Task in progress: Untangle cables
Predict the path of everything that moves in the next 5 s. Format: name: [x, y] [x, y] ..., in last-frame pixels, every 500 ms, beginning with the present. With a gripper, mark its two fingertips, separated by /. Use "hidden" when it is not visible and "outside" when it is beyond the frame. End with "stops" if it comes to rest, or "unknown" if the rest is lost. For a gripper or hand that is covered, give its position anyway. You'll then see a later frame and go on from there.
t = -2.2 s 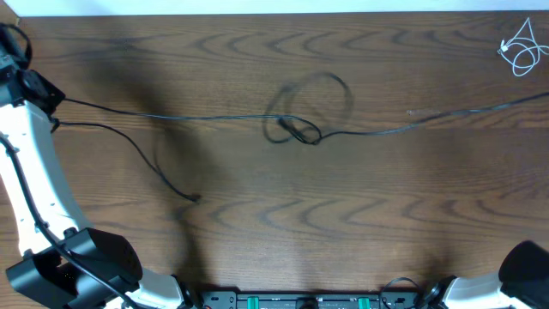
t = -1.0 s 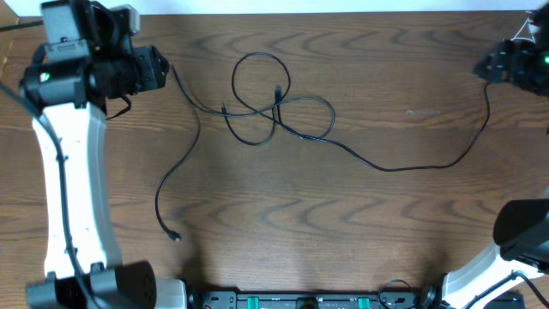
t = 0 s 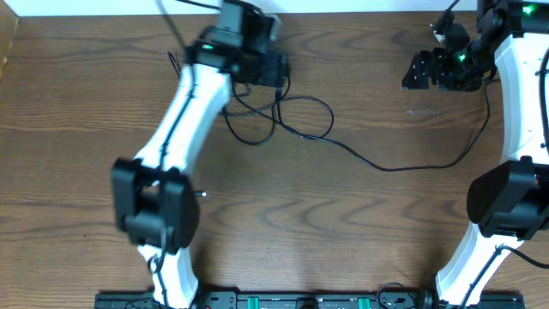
robot's left gripper: [268, 66]/[291, 70] [282, 93]/[301, 87] [283, 100]/[299, 91] [284, 105]/[299, 97] [286, 103]/[301, 95] [288, 92]/[291, 91] [276, 83]/[278, 83] [260, 56]/[262, 55] [226, 61]/[228, 61] [225, 64]/[229, 64] [224, 66]/[229, 65]
robot's right gripper: [404, 84]/[436, 86] [404, 85]/[436, 87] [401, 91]/[434, 93] [399, 96]/[431, 99] [399, 96]/[431, 99] [395, 96]/[427, 98] [384, 93]/[417, 92] [355, 83]/[383, 81] [314, 108]/[334, 109] [314, 134]/[336, 128] [322, 147]/[343, 134]

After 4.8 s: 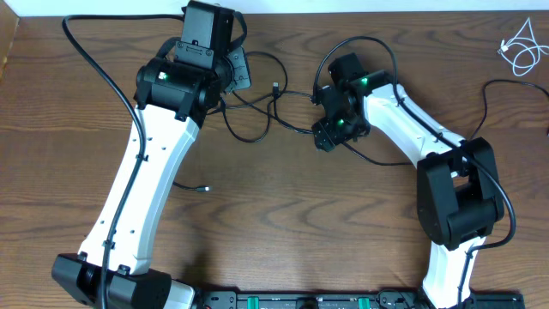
long black cable: [216, 112] [216, 112] [216, 112] [222, 112] [244, 113] [276, 112] [299, 105] [291, 107] [283, 108] [252, 115] [230, 110]
shorter black cable: [404, 143] [404, 143] [403, 144] [401, 132] [399, 107] [400, 96] [412, 94] [411, 94] [418, 93] [454, 92] [473, 119]
robot's left gripper: [225, 65]/[229, 64] [224, 67]/[228, 66] [224, 67]/[228, 66] [224, 66]/[229, 65] [238, 61]/[245, 60] [276, 76]/[289, 80] [323, 93]/[335, 103] [351, 99]/[363, 111] [349, 98]/[350, 98] [259, 92]/[261, 92] [239, 92]/[240, 93]
robot's right gripper: [318, 145]/[340, 133] [331, 154]/[348, 144] [333, 156]/[346, 149] [332, 145]/[332, 145] [358, 70]/[358, 70] [388, 52]/[388, 52] [401, 51]/[401, 51] [397, 54]/[397, 54] [398, 55]/[398, 55] [480, 59]/[480, 59] [489, 83]/[489, 83]

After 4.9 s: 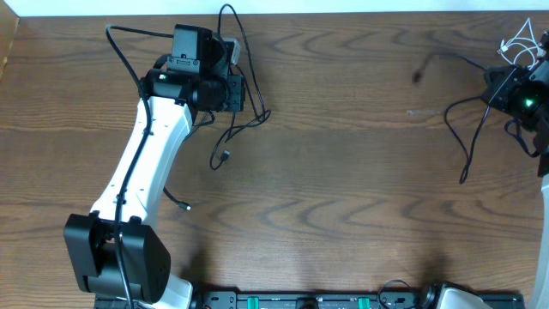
shorter black cable: [468, 116] [491, 133] [506, 116] [493, 137] [493, 137] [495, 137] [507, 135] [518, 134] [524, 137] [522, 148] [520, 159]
robot's left gripper: [239, 92]/[240, 92] [239, 92]/[240, 93] [239, 90]/[240, 90] [239, 89]/[240, 89] [239, 89]/[240, 89] [239, 89]/[240, 89] [239, 89]/[240, 89] [239, 89]/[240, 89] [239, 89]/[240, 89] [239, 89]/[240, 89] [259, 60]/[261, 60]
robot's right gripper: [490, 73]/[490, 73] [541, 88]/[541, 88] outside outside outside [499, 97]/[532, 113] [461, 125]/[480, 129] [476, 119]/[476, 119] outside outside [506, 48]/[541, 67]

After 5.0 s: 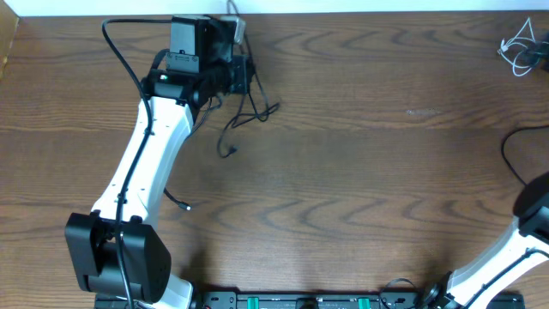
long black cable: [233, 105] [294, 111] [338, 154] [336, 153] [336, 153] [336, 151] [357, 157] [371, 162] [369, 167] stops
robot's left gripper: [254, 65]/[255, 65] [349, 85]/[352, 86] [258, 117]/[291, 125] [154, 85]/[191, 77] [121, 98]/[156, 83] stops
robot's right gripper: [519, 51]/outside [449, 40]/[481, 53] [424, 41]/[456, 52] [319, 43]/[353, 43] [219, 102]/[246, 102] [225, 110]/[225, 110] [300, 84]/[300, 84] [376, 130]/[376, 130] [325, 163]/[341, 160] [319, 165]/[345, 164] [324, 178]/[355, 176]

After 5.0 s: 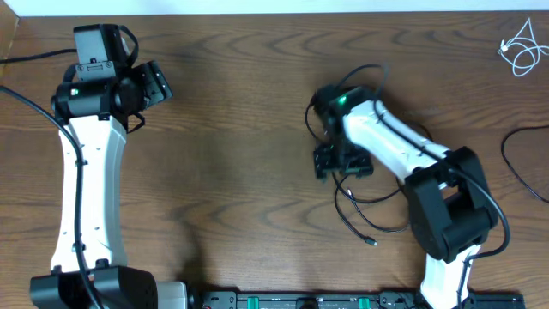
long black cable: [371, 168] [371, 158] [404, 114] [481, 84] [546, 110] [525, 137] stops
robot's right gripper: [323, 180]/[355, 178] [334, 204]/[346, 202] [375, 119]/[375, 119] outside outside outside [475, 51]/[517, 65] [483, 64]/outside [489, 78]/outside [463, 86]/[536, 77] [452, 108]/[520, 100]

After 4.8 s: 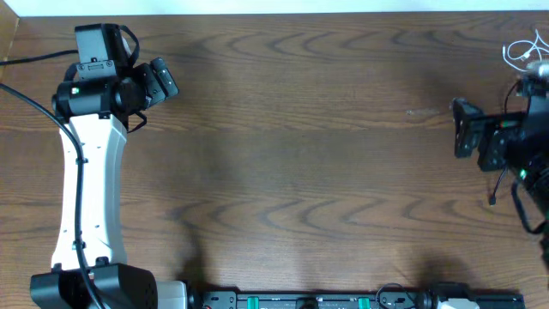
robot's left gripper: [123, 100]/[165, 80] [123, 100]/[165, 80] [123, 100]/[165, 80] [123, 100]/[165, 80] [123, 100]/[165, 80] [123, 100]/[165, 80] [122, 110]/[165, 90] [128, 136]/[169, 117] [133, 159]/[178, 150] [135, 173]/[182, 166] [138, 180]/[184, 173]
robot's right gripper: [456, 101]/[526, 93] [428, 129]/[488, 122] [414, 163]/[468, 157] [403, 175]/[451, 169] stops

